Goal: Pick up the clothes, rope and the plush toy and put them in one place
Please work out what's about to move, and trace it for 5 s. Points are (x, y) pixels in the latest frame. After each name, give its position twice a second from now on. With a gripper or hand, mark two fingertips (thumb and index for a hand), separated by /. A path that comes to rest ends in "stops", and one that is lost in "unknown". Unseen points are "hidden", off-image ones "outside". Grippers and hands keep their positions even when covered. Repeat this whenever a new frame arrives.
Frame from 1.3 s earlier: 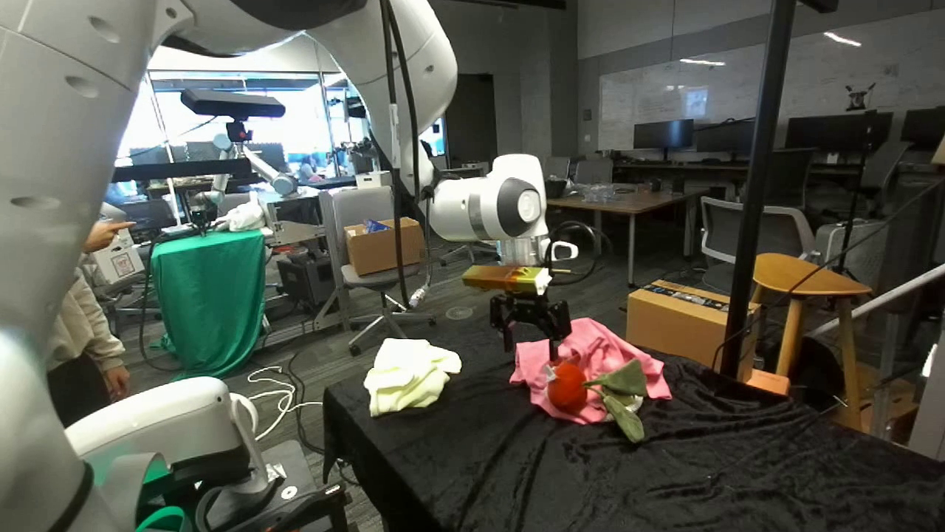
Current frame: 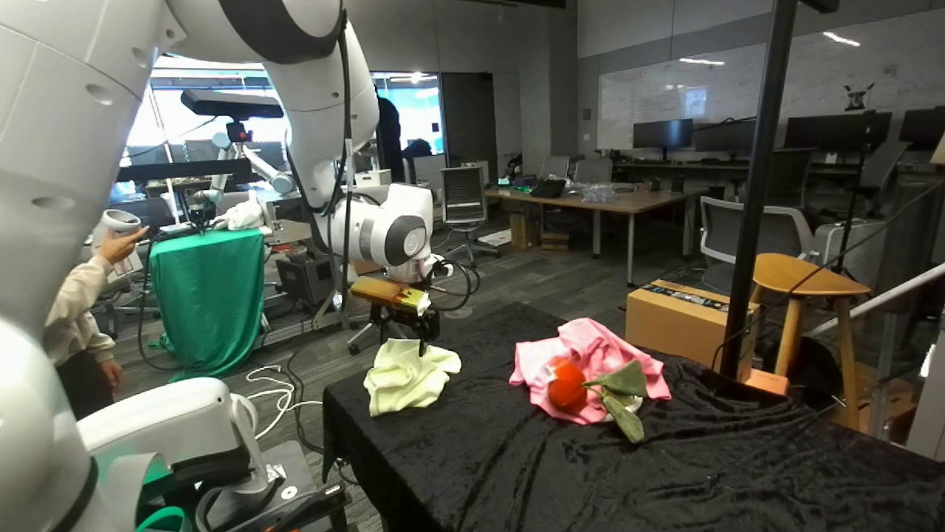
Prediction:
pale yellow cloth: (409, 375) (409, 375) (409, 375) (408, 378) (408, 378) (436, 356) (475, 327) (514, 297) (561, 311) (587, 346) (604, 371)
human hand on the right: (118, 229)/(148, 231) (110, 235)/(139, 237) (109, 242)/(133, 242) (113, 240)/(137, 241) (118, 229)/(140, 231) (129, 222)/(150, 224) (142, 221)/(162, 224) (156, 220)/(173, 225) (154, 247)/(175, 252) (148, 281)/(171, 286) (143, 284)/(168, 291)
gripper: (422, 352)/(386, 342) (424, 350)/(389, 339) (420, 364)/(385, 352) (411, 371)/(387, 362) (402, 368)/(398, 366) (409, 345)/(407, 344) (439, 296)/(436, 295) (501, 277)/(498, 277) (551, 293)/(549, 293) (577, 333)/(575, 332) (599, 363)/(597, 362)

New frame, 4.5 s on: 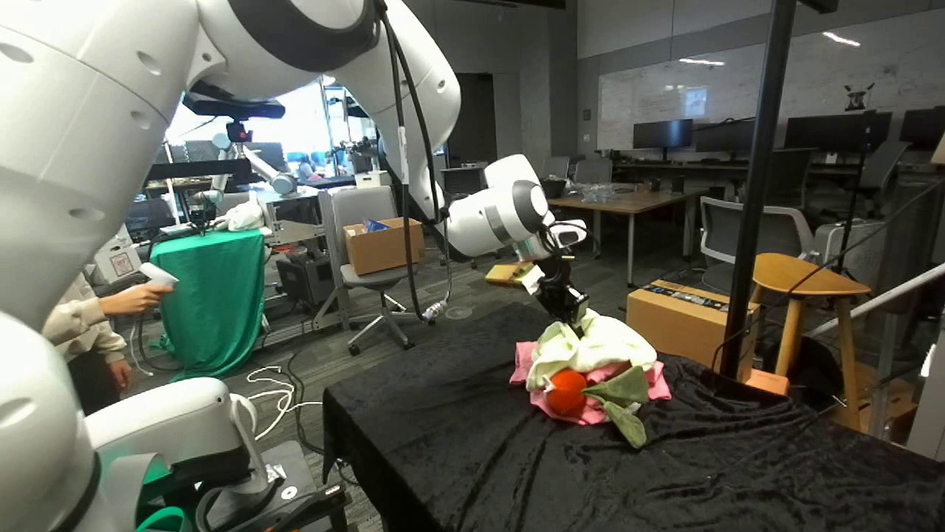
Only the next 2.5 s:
pale yellow cloth: (589, 349) (604, 371) stops
human hand on the right: (148, 284)/(171, 288) (143, 282)/(168, 289) (133, 254)/(160, 257) outside outside outside
gripper: (580, 336)/(577, 335) (600, 363)/(597, 362) (598, 361)/(590, 358) (601, 332)/(574, 324) (574, 323)/(535, 314) (540, 301)/(492, 288)

